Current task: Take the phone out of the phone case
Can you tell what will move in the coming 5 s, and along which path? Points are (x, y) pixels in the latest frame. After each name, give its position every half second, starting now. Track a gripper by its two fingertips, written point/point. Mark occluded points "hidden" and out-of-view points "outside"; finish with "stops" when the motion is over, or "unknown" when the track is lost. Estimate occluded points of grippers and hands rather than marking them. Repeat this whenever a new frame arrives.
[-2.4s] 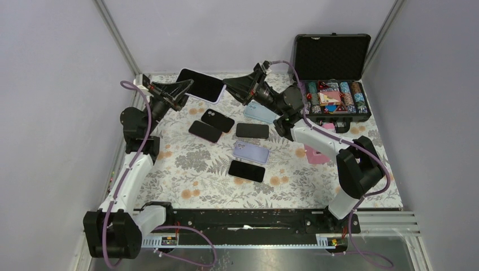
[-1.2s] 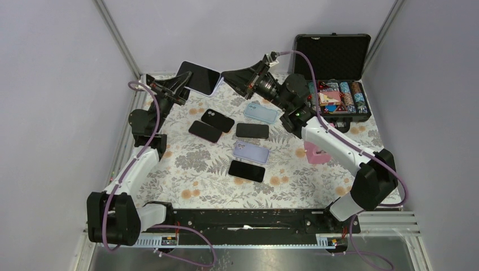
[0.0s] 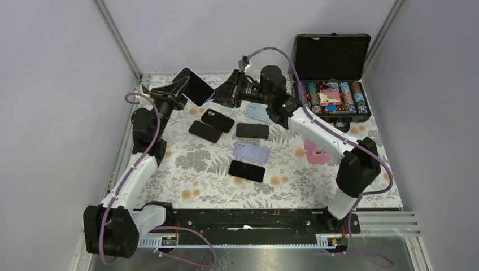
phone with black screen: (193, 87) (202, 92) (211, 98) (213, 104) (215, 103) (210, 91) (206, 87) (204, 86) (206, 93) (208, 93) (209, 87)
lavender phone case: (193, 88) (202, 93) (211, 99) (213, 105) (215, 105) (210, 92) (206, 88) (204, 88) (206, 94) (208, 94) (209, 88)
robot's left gripper: (190, 78)/(189, 76) (201, 89)/(200, 80) (196, 96)/(196, 91) (201, 97)/(201, 91) (204, 95)/(203, 94) (196, 84)/(196, 83) (193, 83)/(192, 81) (190, 83)/(189, 81) (194, 93)/(193, 91) (198, 97)/(197, 95) (201, 90)/(200, 88)
robot's right gripper: (206, 97)/(206, 99) (213, 110)/(213, 111) (227, 109)/(227, 110) (228, 113)/(228, 113) (230, 113)/(230, 114) (251, 94)/(253, 99) (222, 106)/(224, 110) (216, 95)/(217, 97) (216, 99)/(217, 100) (216, 99)/(217, 99) (217, 92)/(217, 91)

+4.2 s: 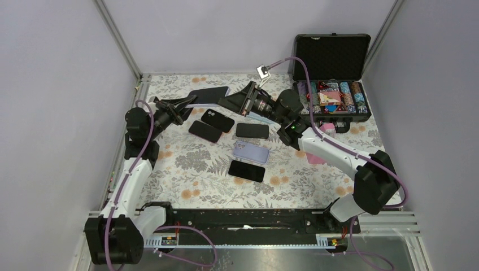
phone with black screen: (207, 96) (208, 90) (209, 84) (210, 79) (213, 79) (214, 82) (213, 87) (213, 89) (215, 88) stops
lavender phone case: (207, 97) (209, 91) (210, 85) (211, 80) (213, 80) (214, 83) (213, 88) (213, 91) (215, 90) stops
robot's left gripper: (198, 98)/(196, 96) (200, 92)/(199, 90) (202, 83)/(200, 81) (204, 84)/(202, 82) (206, 85)/(204, 83) (207, 87)/(206, 84) (201, 88)/(200, 86) (202, 93)/(202, 90) (209, 100)/(208, 97) (210, 92)/(208, 90) (210, 88)/(208, 86)
robot's right gripper: (216, 101)/(217, 101) (216, 94)/(217, 93) (218, 86)/(218, 85) (217, 86)/(216, 85) (216, 91)/(215, 90) (218, 97)/(217, 96) (223, 96)/(223, 98) (224, 97)/(224, 98) (225, 101)/(226, 102) (225, 94)/(225, 94) (225, 93)/(225, 92)

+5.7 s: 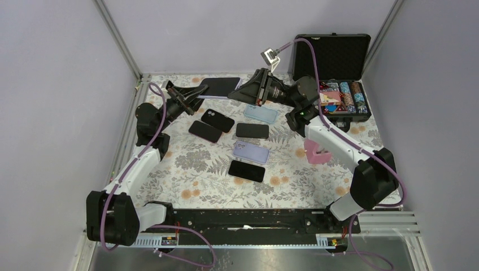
phone with black screen: (219, 87) (219, 87) (220, 86) (219, 83) (217, 80) (216, 76) (214, 73) (212, 73) (215, 78) (217, 82) (218, 83)
lavender phone case: (219, 88) (220, 88) (220, 87) (219, 85) (217, 81) (216, 77) (214, 74) (212, 74) (215, 78) (217, 83) (218, 84)
robot's left gripper: (210, 88)/(209, 86) (212, 93)/(210, 91) (211, 92)/(210, 90) (209, 85)/(208, 83) (207, 80)/(206, 79) (206, 79)/(204, 77) (208, 84)/(207, 83) (208, 89)/(208, 87) (213, 94)/(212, 88) (207, 92)/(207, 89) (210, 88)/(209, 87)
robot's right gripper: (228, 94)/(227, 93) (230, 102)/(229, 100) (232, 102)/(231, 101) (234, 92)/(235, 92) (235, 91)/(236, 90) (234, 86)/(234, 87) (235, 79)/(236, 81) (234, 77)/(234, 77) (236, 81)/(236, 81) (238, 84)/(238, 84) (240, 85)/(241, 88)

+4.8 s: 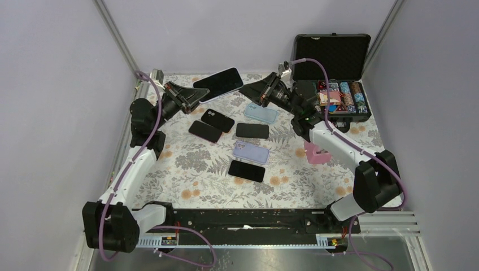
phone with black screen: (219, 84) (218, 81) (218, 81) (219, 84) (221, 87) (221, 94) (220, 100) (220, 110) (222, 116) stops
lavender phone case: (219, 85) (218, 82) (218, 82) (219, 85) (221, 88) (221, 94) (220, 100) (220, 110) (222, 116) stops
robot's left gripper: (209, 90)/(209, 89) (208, 87)/(207, 86) (209, 94)/(209, 93) (210, 99)/(209, 99) (212, 100)/(212, 99) (208, 95)/(208, 93) (210, 98)/(210, 97) (210, 106)/(210, 107) (214, 114)/(214, 115) stops
robot's right gripper: (239, 87)/(239, 88) (238, 82)/(239, 86) (240, 82)/(239, 83) (241, 82)/(240, 82) (242, 87)/(242, 87) (239, 94)/(239, 95) (239, 99)/(238, 103) (242, 107)/(240, 105) (245, 106)/(243, 104) (243, 104)/(242, 104) (232, 112)/(232, 112)

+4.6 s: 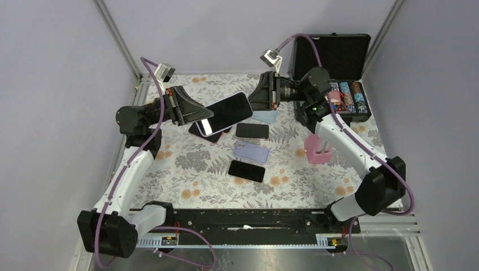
phone with black screen: (224, 114) (220, 114) (213, 119) (226, 133) (234, 141) (233, 136) (233, 133) (233, 133) (232, 133) (213, 127) hidden
lavender phone case: (224, 115) (220, 115) (214, 121) (228, 135) (236, 141) (236, 137) (236, 134) (235, 133) (234, 134) (236, 140) (222, 141)
robot's left gripper: (215, 112)/(214, 112) (214, 110)/(213, 110) (195, 99)/(204, 96) (189, 110)/(208, 108) (216, 130)/(235, 125) (218, 139)/(233, 136) (220, 136)/(236, 141) (223, 131)/(233, 136) (222, 129)/(229, 131) (215, 126)/(216, 127) (169, 107)/(171, 106)
robot's right gripper: (238, 109)/(238, 108) (232, 111)/(232, 111) (223, 118)/(223, 118) (236, 133)/(236, 133) (241, 140)/(241, 140) (238, 136)/(238, 136) (236, 134)/(236, 134) (235, 136)/(235, 136) (232, 137)/(232, 137) (236, 140)/(236, 140) (228, 140)/(228, 140)

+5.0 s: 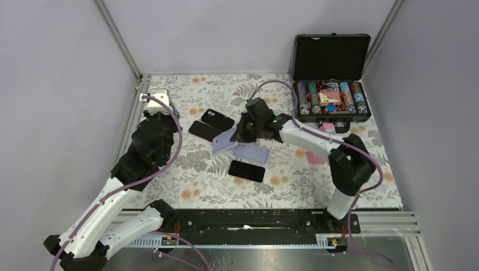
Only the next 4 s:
lavender phone case: (225, 140) (193, 145) (195, 150) stops
robot's left gripper: (171, 106)/(172, 106) (166, 117)/(167, 117) (172, 131)/(173, 131) (184, 145)/(185, 146) (190, 153)/(191, 154) (194, 159)/(196, 162) (195, 159)/(200, 168) (196, 141)/(214, 157) (140, 109)/(169, 107)
robot's right gripper: (231, 140)/(231, 140) (197, 144)/(202, 145) (206, 156)/(223, 155) (243, 131)/(258, 135) (246, 134)/(259, 138) (256, 130)/(269, 136) (258, 126)/(270, 133) (264, 125)/(277, 130) (307, 96)/(330, 100)

